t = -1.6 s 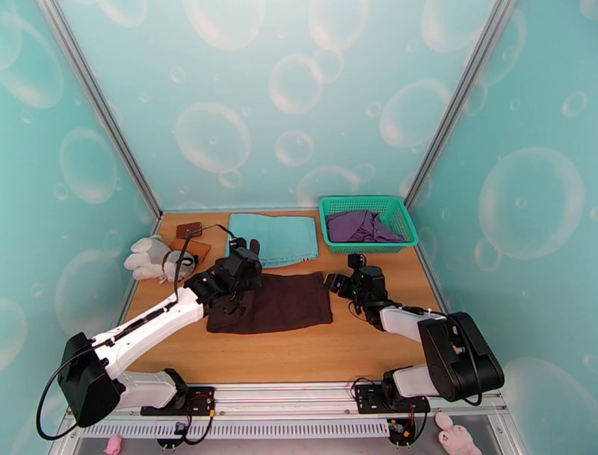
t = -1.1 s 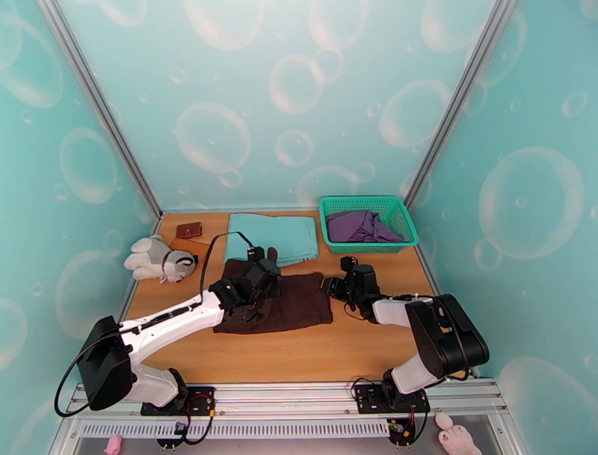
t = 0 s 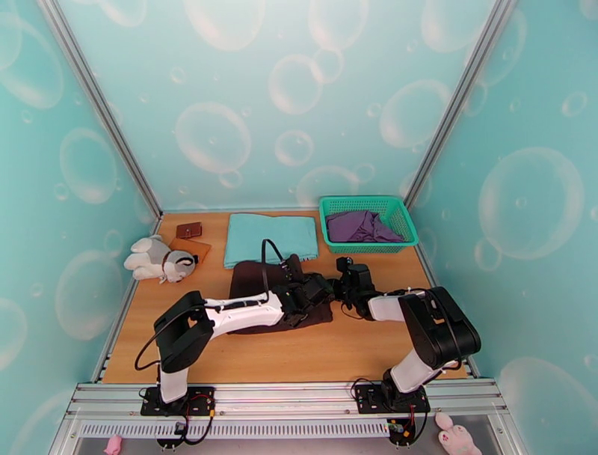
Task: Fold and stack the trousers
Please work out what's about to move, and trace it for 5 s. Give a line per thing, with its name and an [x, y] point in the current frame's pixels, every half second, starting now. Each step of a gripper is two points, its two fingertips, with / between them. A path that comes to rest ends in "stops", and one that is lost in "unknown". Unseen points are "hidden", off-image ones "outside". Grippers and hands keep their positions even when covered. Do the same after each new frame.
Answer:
dark brown trousers: [279, 296] [280, 296] [281, 297] [281, 297] [281, 297] [281, 297] [281, 297] [281, 297] [281, 297] [284, 285] [289, 265]
left gripper: [322, 286]/[320, 288] [297, 283]/[308, 283] [272, 279]/[296, 277] [255, 272]/[280, 269] [247, 272]/[269, 269] [252, 291]/[265, 293] [255, 301]/[264, 307] [253, 291]/[258, 297] [256, 288]/[260, 292] [270, 275]/[272, 279] [287, 249]/[288, 253]
right gripper: [322, 286]/[327, 282] [320, 282]/[327, 278] [318, 277]/[327, 274] [311, 276]/[320, 272] [312, 272]/[321, 268] [311, 287]/[319, 282] [311, 303]/[318, 298] [312, 291]/[319, 285] [309, 281]/[316, 276] [314, 282]/[320, 276] [324, 282]/[330, 276]

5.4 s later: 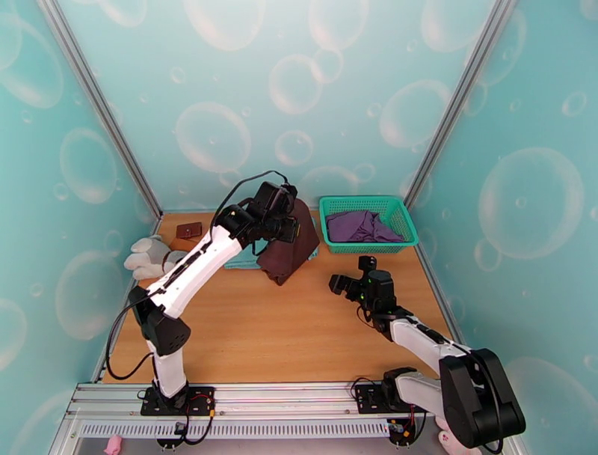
dark brown trousers: [290, 242] [300, 234] [312, 206] [305, 207] [294, 211] [270, 224] [277, 217] [310, 200] [282, 229] [263, 235] [256, 239]
left gripper: [299, 226]/[300, 229] [306, 209]/[307, 213] [308, 185]/[309, 189] [294, 183]/[295, 186] [275, 187]/[277, 190] [250, 209]/[251, 213] [262, 195]/[263, 199] [302, 166]/[305, 170] [264, 211]/[265, 215] [241, 223]/[242, 227] [228, 232]/[230, 236]
right gripper: [329, 284]/[335, 277] [328, 286]/[333, 279] [327, 287]/[332, 280] [325, 287]/[331, 280] [323, 288]/[329, 281] [317, 288]/[323, 282] stops

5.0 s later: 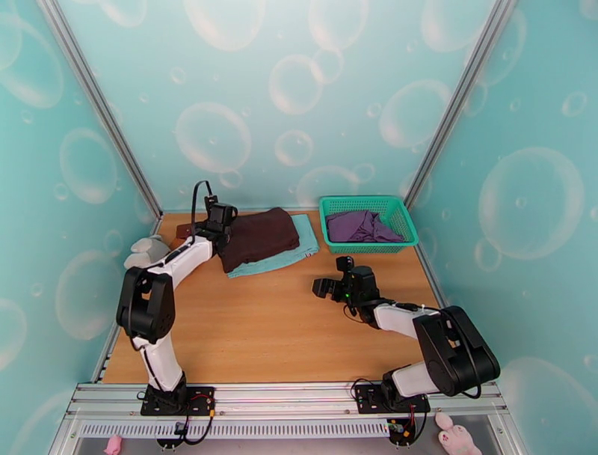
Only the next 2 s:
left gripper: [228, 232]/[230, 236] [192, 270]/[221, 268] [150, 302]/[189, 283] [160, 279]/[197, 266] [161, 275]/[198, 263]
right gripper: [313, 287]/[319, 281] [340, 279]/[347, 271] [371, 286]/[382, 276] [364, 282]/[372, 272] [352, 271]/[358, 261]

